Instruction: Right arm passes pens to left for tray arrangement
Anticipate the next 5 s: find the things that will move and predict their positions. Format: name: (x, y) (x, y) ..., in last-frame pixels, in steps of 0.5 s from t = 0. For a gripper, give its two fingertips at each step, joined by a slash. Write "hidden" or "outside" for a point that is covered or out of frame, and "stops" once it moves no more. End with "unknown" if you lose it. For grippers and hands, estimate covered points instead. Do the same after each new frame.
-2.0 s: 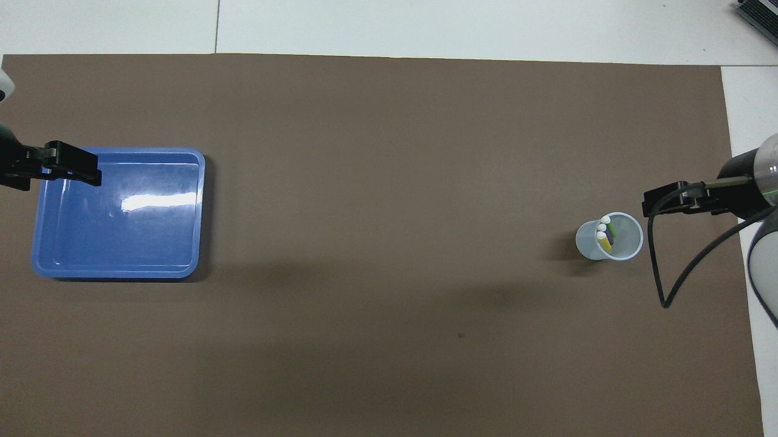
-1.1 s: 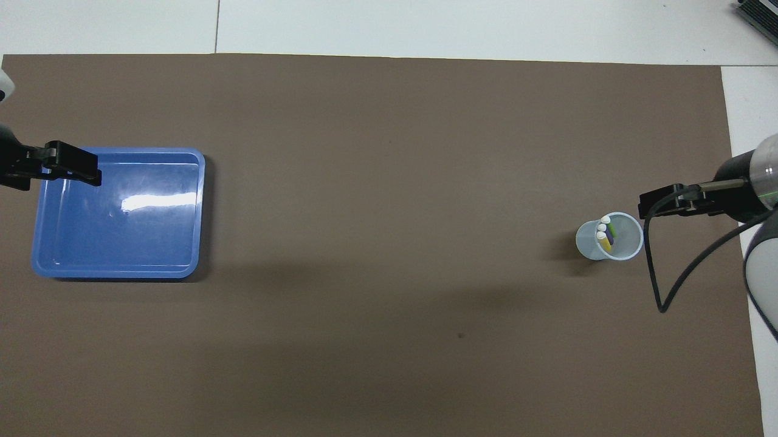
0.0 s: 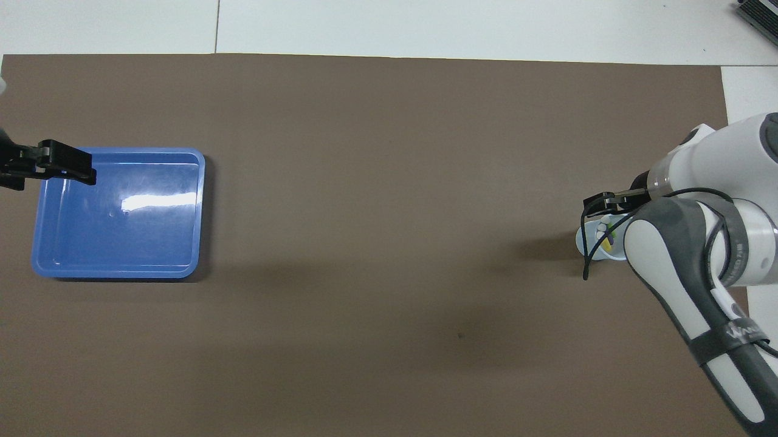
green pen: (609, 229) (609, 229) (609, 229) (609, 230) (611, 233) (616, 234) (596, 224) (518, 213) (444, 206) (380, 201) (353, 203)
robot's left gripper: (87, 177)/(19, 182) (126, 179)/(64, 190) (211, 190)/(165, 213) (233, 193)/(204, 226) (248, 187)/(231, 230) (265, 185)/(252, 234) (270, 179)/(263, 232) (281, 172)/(283, 229) (311, 173)/(318, 232) (338, 179)/(347, 239) (354, 184)/(363, 239)
robot's right gripper: (639, 208)/(591, 211) (621, 216)/(591, 217) (617, 225)/(584, 225) (609, 226)/(594, 226) (614, 226)/(604, 226) (638, 222)/(627, 223) (607, 205)/(595, 207) (516, 209)/(505, 208) (444, 195)/(433, 192) (387, 198)/(376, 192) (363, 204)/(353, 197)

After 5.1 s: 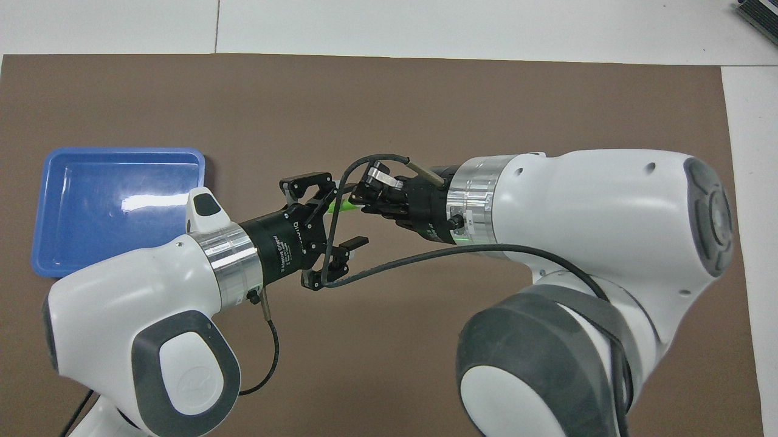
green pen: (350, 205) (350, 205) (350, 205) (350, 205) (350, 204) (350, 204) (347, 207) (344, 211) (343, 215) (312, 235) (241, 259)
robot's left gripper: (353, 185)/(362, 236) (355, 188)/(362, 231) (344, 189)/(351, 235) (339, 190)/(346, 229) (340, 190)/(346, 230) (340, 191)/(346, 225) (341, 190)/(349, 228) (341, 197)/(344, 210) (342, 199)/(345, 211) (329, 216)/(328, 228) (255, 259)/(249, 267)
robot's right gripper: (364, 204)/(354, 197) (364, 203)/(355, 196) (365, 204)/(355, 197) (365, 204)/(355, 197) (366, 203)/(357, 196) (367, 202)/(357, 195) (367, 202)/(357, 195) (367, 210)/(357, 204) (369, 212)/(359, 206) (399, 221)/(354, 193) (513, 223)/(454, 226)

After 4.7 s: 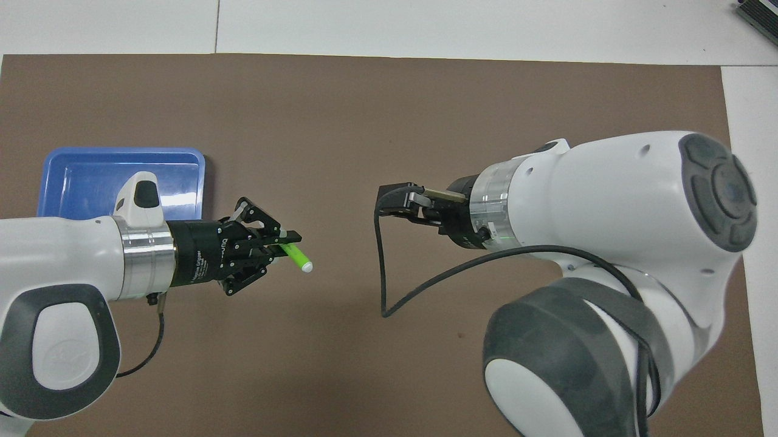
green pen: (287, 248) (205, 267) (150, 270) (145, 252) (157, 233) (167, 222) (174, 219) stops
robot's left gripper: (297, 233)/(294, 244) (208, 268)/(200, 274) (153, 273)/(143, 274) (155, 250)/(145, 251) (163, 234)/(154, 235) (175, 220)/(166, 221) (179, 217)/(169, 218) (184, 206)/(161, 207) (192, 193)/(153, 200) (190, 173)/(148, 190) (184, 162)/(144, 192)
robot's right gripper: (438, 226)/(382, 208) (566, 214)/(509, 225) (574, 210)/(517, 225) (585, 203)/(526, 218) (602, 197)/(541, 214) (648, 205)/(587, 223) (663, 201)/(610, 219) (644, 211)/(601, 222) (626, 225)/(587, 223) (612, 228)/(579, 219) (627, 230)/(601, 220)

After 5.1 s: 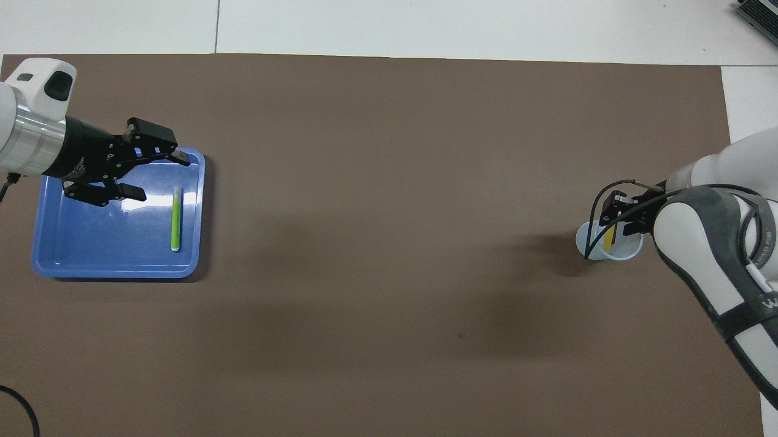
yellow pen: (609, 234) (611, 234) (612, 235) (615, 237) (618, 239) (593, 233) (507, 215) (400, 206) (363, 214) stops
robot's left gripper: (184, 160)/(143, 193) (184, 131)/(162, 189) (190, 120)/(177, 184) (192, 121)/(180, 185) (195, 121)/(183, 184) (200, 110)/(195, 177) (220, 110)/(220, 178) (272, 126)/(274, 192) (307, 138)/(312, 203) (333, 157)/(340, 219) (352, 175)/(361, 231)
robot's right gripper: (626, 230)/(602, 221) (619, 229)/(607, 225) (622, 231)/(613, 228) (628, 238)/(618, 236) (636, 243)/(625, 242) (599, 234)/(587, 235) (522, 228)/(512, 227) (402, 219)/(391, 216) (374, 231)/(364, 227) stops

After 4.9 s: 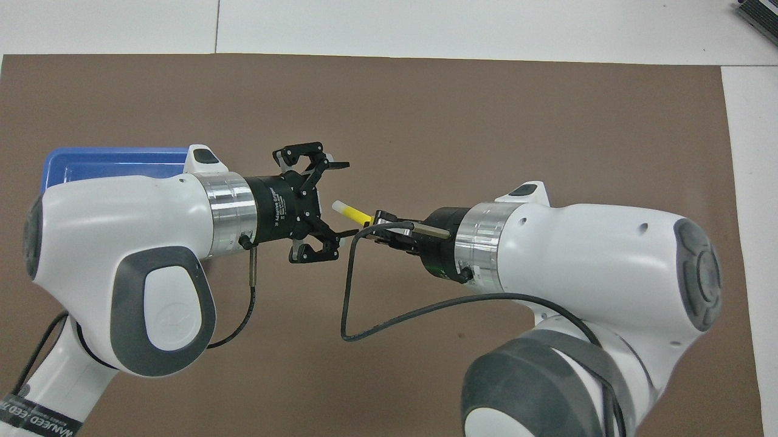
yellow pen: (362, 218) (362, 218) (367, 216) (364, 219) (356, 223) (342, 229) (275, 257) (201, 277) (89, 272) (84, 255) (99, 247)
robot's left gripper: (348, 171)/(358, 232) (353, 180)/(360, 224) (359, 202)/(360, 216) (358, 208)/(359, 222) (352, 216)/(352, 228) (340, 218)/(340, 230) (280, 246)/(275, 256) (183, 266)/(174, 271) (94, 263)/(83, 265) (92, 245)/(82, 245) (113, 235)/(103, 235)
robot's right gripper: (377, 235)/(367, 231) (377, 235)/(367, 231) (381, 228)/(371, 225) (380, 232)/(370, 228) (379, 235)/(366, 230) (408, 239)/(360, 220) (516, 231)/(462, 235) (630, 213)/(580, 231) (633, 213)/(595, 225) (619, 204)/(595, 212) (615, 204)/(592, 213)

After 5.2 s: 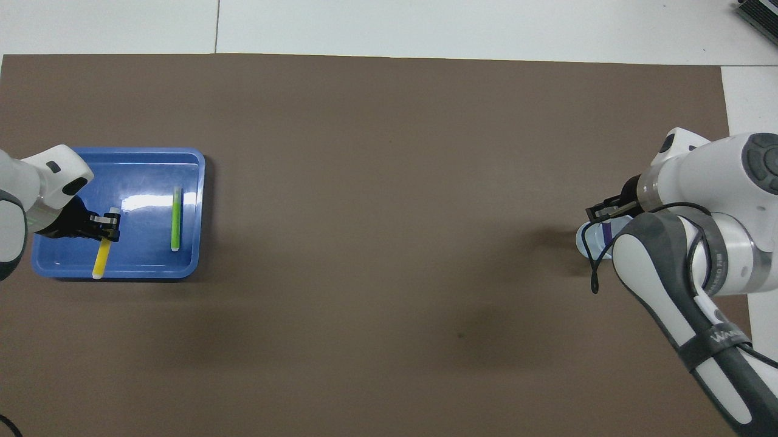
yellow pen: (105, 244) (125, 233) (134, 229) (137, 228) (137, 228) (137, 228) (137, 228) (137, 228) (137, 228) (137, 228) hidden
purple pen: (607, 232) (607, 232) (607, 234) (622, 227) (634, 199) (579, 201) (475, 225) (377, 224) (317, 212) (297, 216) (299, 217)
robot's left gripper: (118, 233)/(109, 233) (132, 226)/(123, 226) (138, 222)/(130, 222) (146, 220)/(122, 221) (146, 212)/(114, 215) (154, 181)/(124, 202) (168, 150)/(145, 195) (183, 141)/(168, 198) (216, 146)/(214, 209) (265, 163)/(264, 228) (299, 177)/(303, 236)
robot's right gripper: (616, 207)/(594, 216) (615, 214)/(597, 222) (611, 217)/(602, 220) (625, 213)/(618, 217) (643, 174)/(634, 180) (592, 170)/(582, 178) (490, 207)/(479, 208) (396, 211)/(386, 208) (343, 209)/(335, 202) (328, 217)/(320, 210) (330, 219)/(322, 212)

